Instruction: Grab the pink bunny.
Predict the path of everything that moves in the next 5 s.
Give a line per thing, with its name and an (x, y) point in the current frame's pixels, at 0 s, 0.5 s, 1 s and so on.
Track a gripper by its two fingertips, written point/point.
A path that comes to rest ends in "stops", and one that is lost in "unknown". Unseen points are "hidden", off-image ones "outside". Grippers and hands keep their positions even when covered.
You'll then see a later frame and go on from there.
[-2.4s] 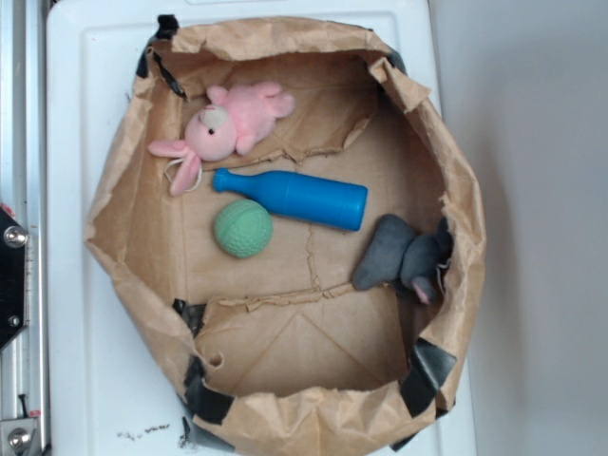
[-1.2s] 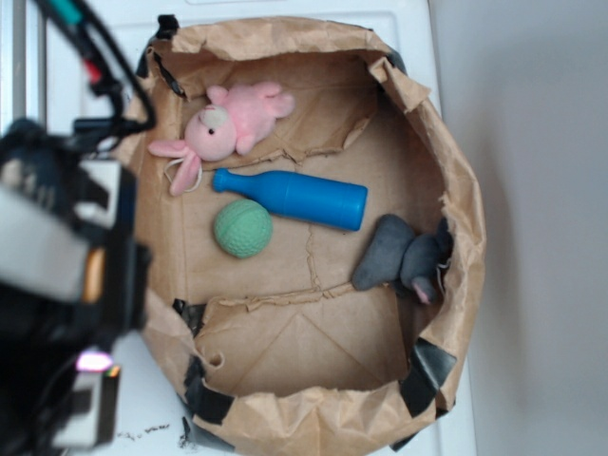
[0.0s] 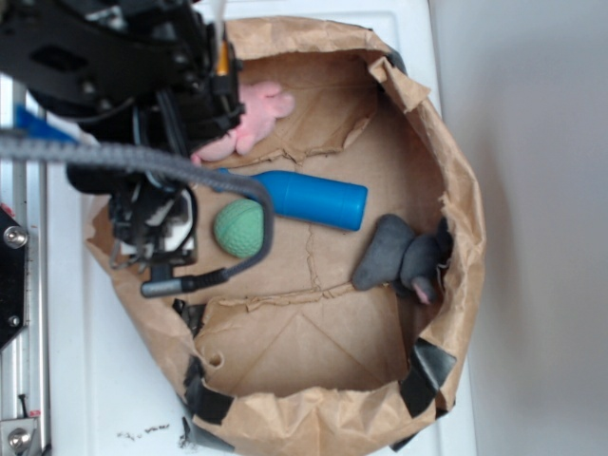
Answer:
blue plastic bottle: (296, 198) (296, 198) (296, 198) (296, 198) (296, 198) (296, 198) (301, 194) (306, 189) (308, 183) (309, 178) (309, 177)
green ball: (243, 228) (243, 228) (243, 228) (243, 228) (243, 228) (240, 225) (243, 220) (247, 215) (243, 218) (238, 223) (237, 224)
black robot gripper: (182, 109)/(177, 233) (219, 117)/(211, 229) (245, 122)/(237, 228) (214, 99)/(210, 203) (197, 81)/(191, 180) (212, 94)/(208, 187) (228, 101)/(227, 190) (236, 103)/(237, 186) (219, 90)/(218, 182) (199, 72)/(195, 177) (208, 45)/(213, 152)

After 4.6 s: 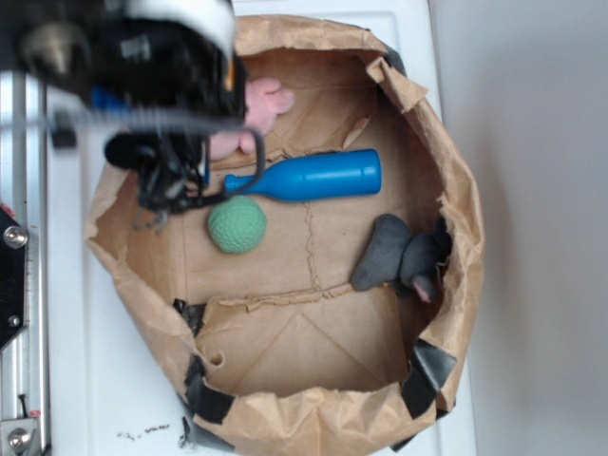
pink plush bunny: (226, 125) (226, 125) (226, 125) (226, 125) (226, 125) (236, 119) (245, 120) stops
green ball: (237, 224) (237, 224) (237, 224) (237, 224) (237, 221) (242, 212) (246, 208) stops
black robot gripper: (195, 68)/(190, 176) (211, 39)/(219, 146) (209, 55)/(213, 163) (200, 95)/(203, 198) (209, 116)/(211, 214) (216, 107)/(220, 198) (215, 112)/(222, 190) (212, 113)/(221, 188) (213, 103)/(223, 181) (229, 78)/(245, 157) (275, 72)/(298, 149)

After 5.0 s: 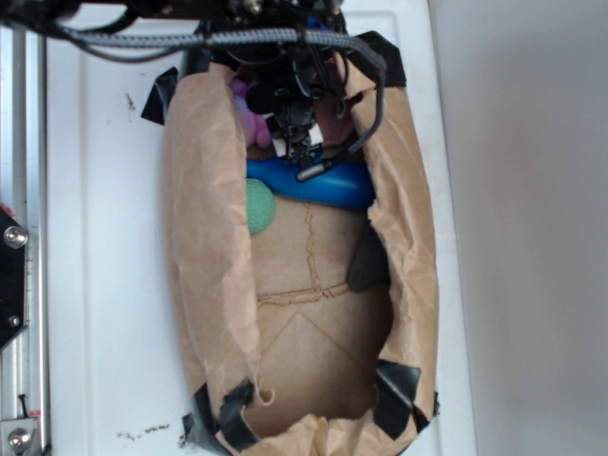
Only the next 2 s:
pink plush bunny: (245, 120) (250, 121) (253, 129) (213, 158) (199, 165)
blue plastic bottle: (311, 179) (304, 190) (276, 237) (248, 278) (242, 291)
green ball: (246, 206) (238, 209) (198, 221) (180, 233) (174, 240)
black robot gripper: (275, 72)/(298, 149) (289, 80)/(321, 153) (269, 99)/(293, 178) (225, 120)/(247, 196) (215, 130)/(235, 200)

